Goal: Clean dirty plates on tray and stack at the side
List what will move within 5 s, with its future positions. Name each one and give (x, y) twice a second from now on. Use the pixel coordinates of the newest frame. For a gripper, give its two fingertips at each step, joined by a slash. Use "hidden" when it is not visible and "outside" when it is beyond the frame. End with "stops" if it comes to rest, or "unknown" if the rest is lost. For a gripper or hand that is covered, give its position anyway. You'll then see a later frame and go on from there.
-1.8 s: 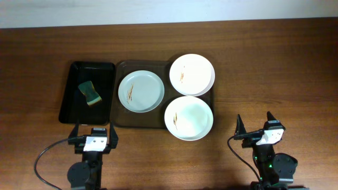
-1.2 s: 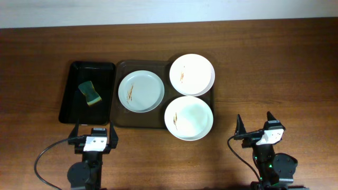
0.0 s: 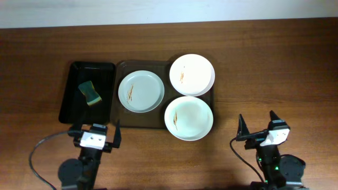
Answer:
green and yellow sponge: (90, 93) (90, 93) (90, 93) (90, 93) (90, 93) (91, 95) (92, 97) (121, 89) (130, 104) (130, 106) (126, 95)
pale blue plate: (141, 91) (141, 91) (141, 91) (141, 91) (138, 95) (138, 95) (138, 95) (138, 95) (138, 97) (136, 100) (136, 100)
robot's left gripper: (86, 112)/(117, 118) (86, 80)/(116, 88) (93, 87)/(118, 87) (65, 80)/(92, 76) (70, 84)/(93, 80) (86, 93)/(97, 89) (92, 99)/(92, 99) (123, 87)/(123, 87) (133, 106)/(133, 106) (127, 108)/(127, 108) (123, 104)/(123, 104)
robot's right gripper: (241, 114)/(270, 111) (242, 89)/(270, 87) (192, 74)/(213, 73) (158, 82)/(169, 82) (160, 93)/(160, 93) (160, 93)/(160, 93) (160, 93)/(160, 93) (160, 92)/(160, 92) stops

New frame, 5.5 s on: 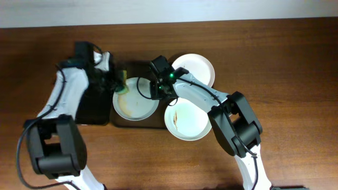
green and yellow sponge: (122, 83) (113, 73) (112, 73) (112, 73) (111, 73) (111, 73) (112, 73) (114, 73) (129, 87) (136, 93) (142, 92)
pale blue plate: (136, 99) (153, 71) (158, 66) (193, 75) (237, 87) (246, 90) stops
pale green plate: (189, 118) (189, 118) (189, 118) (189, 118) (189, 118) (189, 118) (179, 114) (156, 106) (149, 102) stops
robot's left gripper: (123, 85)/(123, 85) (112, 73)/(112, 73) (111, 73)/(111, 73) (110, 73)/(110, 73) (110, 73)/(110, 73) (110, 73)/(110, 73) (112, 74)/(112, 74) (111, 73)/(111, 73) (129, 85)/(129, 85) (141, 103)/(141, 103) (139, 108)/(139, 108)
robot's right gripper: (158, 94)/(158, 94) (176, 69)/(176, 69) (174, 66)/(174, 66) (243, 67)/(244, 67) (255, 91)/(271, 102) (208, 110)/(219, 111) (206, 119)/(208, 119) (174, 107)/(174, 107) (172, 104)/(172, 104) stops

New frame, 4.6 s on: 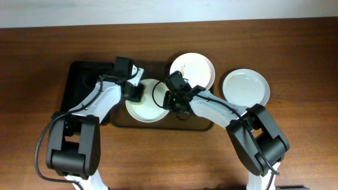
green and yellow sponge: (137, 93) (144, 92) (137, 99) (121, 78) stops
pale green plate: (148, 100) (149, 100) (147, 104) (147, 104) (170, 92) (181, 70) (221, 81) (245, 88) stops
pale pink plate: (192, 74) (192, 74) (192, 74) (192, 74) (192, 74) (192, 74) (192, 74) (192, 74) (192, 74) (191, 74) (187, 79)
robot's left gripper: (138, 96)/(138, 96) (147, 106)/(147, 106) (130, 101)/(130, 101) (118, 76)/(118, 76) (122, 74)/(122, 74) stops
robot's right gripper: (171, 104)/(171, 104) (171, 105)/(171, 105) (169, 105)/(170, 106) (170, 107)/(170, 107) (197, 88)/(197, 88) (198, 77)/(198, 77) (273, 85)/(273, 85) (243, 70)/(258, 78) (207, 90)/(210, 92) (191, 103)/(193, 103) (203, 91)/(210, 93)

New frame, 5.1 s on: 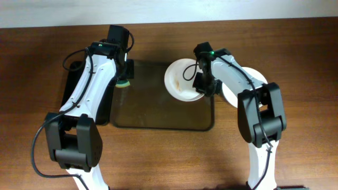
green and yellow sponge: (123, 78) (123, 78) (133, 80) (149, 82) (152, 81) (160, 89) (147, 88) (155, 89) (149, 90) (153, 85) (132, 75)
pale pink plate: (186, 80) (165, 94) (161, 92) (157, 88) (158, 83) (158, 87) (152, 88) (153, 89) (152, 91) (156, 85) (166, 83)
robot's left gripper: (122, 76)/(122, 76) (122, 76)/(122, 76) (128, 76)/(128, 76) (151, 89)/(151, 89) (154, 79)/(154, 79) (164, 89)/(164, 89) (147, 86)/(147, 86) (166, 86)/(166, 86) (145, 98)/(145, 98) (155, 85)/(155, 85) (133, 74)/(133, 74)
robot's right gripper: (201, 93)/(206, 95) (175, 82)/(190, 79) (184, 91)/(184, 91) (179, 94)/(179, 94) (179, 90)/(179, 90) (180, 91)/(180, 91) (173, 91)/(173, 91) (175, 90)/(175, 90) (173, 92)/(173, 92) (175, 90)/(175, 90) (181, 91)/(181, 91)

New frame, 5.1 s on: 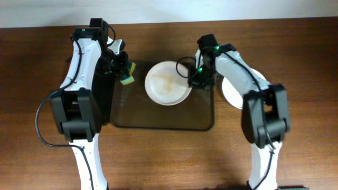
green and yellow sponge: (128, 73) (137, 76) (137, 75) (118, 74) (86, 73) (87, 82) (95, 92) stops
pale pink plate: (168, 83) (183, 74) (191, 65) (212, 72) (239, 85) (245, 87) stops
robot's left gripper: (129, 73)/(129, 73) (137, 74)/(137, 74) (137, 74)/(137, 74) (136, 74)/(136, 74) (108, 71)/(108, 71) (72, 76)/(98, 69) (60, 63)/(90, 56) stops
robot's right gripper: (190, 87)/(190, 87) (204, 72)/(204, 72) (190, 67)/(190, 67) (271, 79)/(271, 79) (248, 86)/(269, 99) (248, 79)/(271, 91) (286, 68)/(318, 86) (289, 75)/(320, 90) (249, 110)/(276, 112) (243, 113)/(268, 115) (243, 113)/(268, 115)

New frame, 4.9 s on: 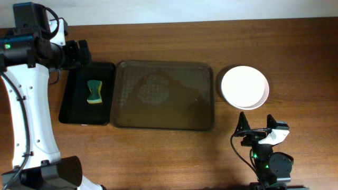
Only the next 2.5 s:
robot's left gripper: (60, 63)/(90, 56) (41, 79)/(77, 72) (68, 118)/(98, 112) (79, 121)/(109, 121) stops

